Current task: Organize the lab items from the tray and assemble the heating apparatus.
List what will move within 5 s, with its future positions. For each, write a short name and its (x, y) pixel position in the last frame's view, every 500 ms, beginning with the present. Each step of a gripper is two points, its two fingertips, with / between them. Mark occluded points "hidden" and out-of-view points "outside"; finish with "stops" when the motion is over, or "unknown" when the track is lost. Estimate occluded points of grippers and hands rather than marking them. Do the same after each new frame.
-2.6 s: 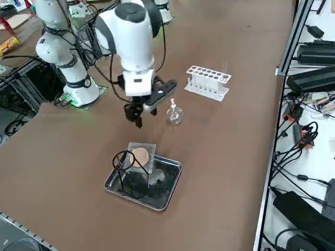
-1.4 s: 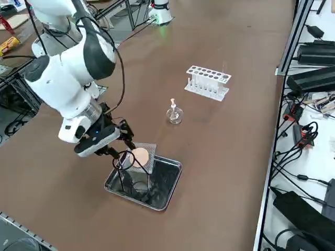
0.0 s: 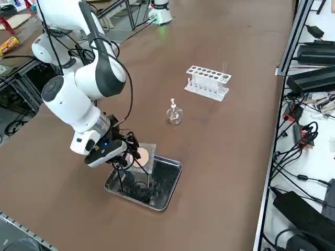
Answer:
black metal tripod stand: (128, 167) (127, 168) (127, 168) (127, 168) (127, 168) (128, 167) (129, 166) (131, 166) (137, 155) (149, 134) (159, 119)
gripper: (126, 164)/(138, 157) (128, 164)/(138, 158) (130, 163)/(138, 159) (133, 162)/(139, 158) (134, 161)/(138, 159) (134, 161)/(138, 159) (136, 160)/(138, 159) (140, 155)/(141, 154) (135, 154)/(137, 153) (150, 131)/(151, 130) (174, 96)/(176, 95)

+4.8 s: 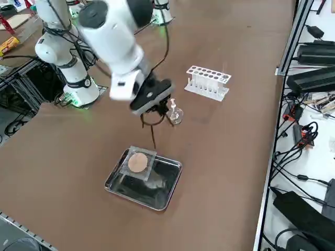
black metal tripod stand: (155, 124) (163, 114) (171, 105) (176, 101) (178, 103) (179, 106) stops
gripper: (162, 114)/(163, 113) (179, 87)/(180, 86) (182, 88)/(183, 88) (184, 92)/(185, 92) (183, 95)/(184, 95) (181, 101)/(185, 99) (174, 103)/(191, 94) (169, 97)/(188, 87) (154, 112)/(172, 103) (148, 135)/(164, 127) (147, 145)/(161, 135)

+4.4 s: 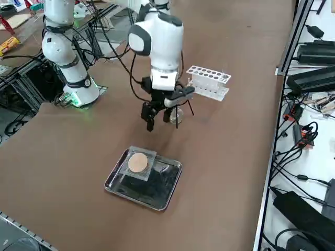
gripper: (149, 130)/(166, 122) (146, 143)/(161, 134) (144, 149)/(157, 139) (142, 153)/(154, 142) (141, 158)/(152, 146) (142, 160)/(152, 147) (141, 161)/(152, 149) stops

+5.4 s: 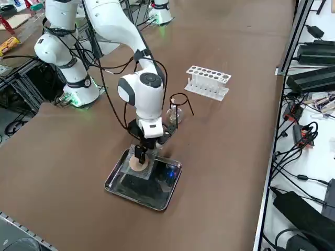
wire gauze with ceramic centre: (139, 162) (140, 161) (142, 159) (142, 159) (143, 159) (143, 159) (144, 158) (146, 157) (146, 156) (148, 152) (154, 137)
gripper: (142, 162)/(151, 151) (144, 161)/(153, 150) (145, 160)/(153, 150) (146, 158)/(152, 150) (148, 156)/(152, 150) (149, 154)/(152, 150) (150, 152)/(152, 150) (151, 151)/(152, 150) (150, 152)/(151, 152) (150, 149)/(151, 149) (156, 135)/(156, 135)

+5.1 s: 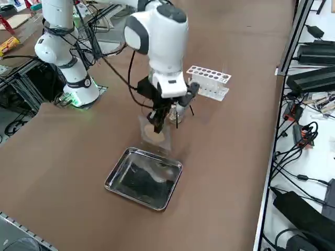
wire gauze with ceramic centre: (155, 133) (163, 118) (169, 106) (173, 98) (177, 90) (180, 88) (179, 89) (177, 90) (178, 92) (178, 94) (178, 95)
gripper: (158, 130)/(159, 130) (170, 111)/(170, 111) (174, 101)/(175, 101) (178, 93)/(178, 93) (184, 82)/(184, 82) (187, 80)/(187, 80) (186, 82)/(186, 82) (184, 84)/(184, 84) (184, 86)/(183, 87) (184, 87)/(184, 87) (184, 89)/(184, 89)

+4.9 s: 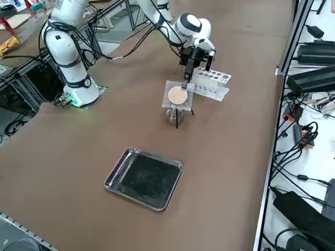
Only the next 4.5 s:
gripper: (184, 88)/(184, 89) (184, 89)/(184, 90) (184, 88)/(184, 90) (184, 85)/(184, 92) (185, 82)/(184, 92) (184, 84)/(183, 93) (183, 85)/(182, 94) (183, 88)/(183, 95) (184, 85)/(184, 91) (184, 67)/(186, 71)

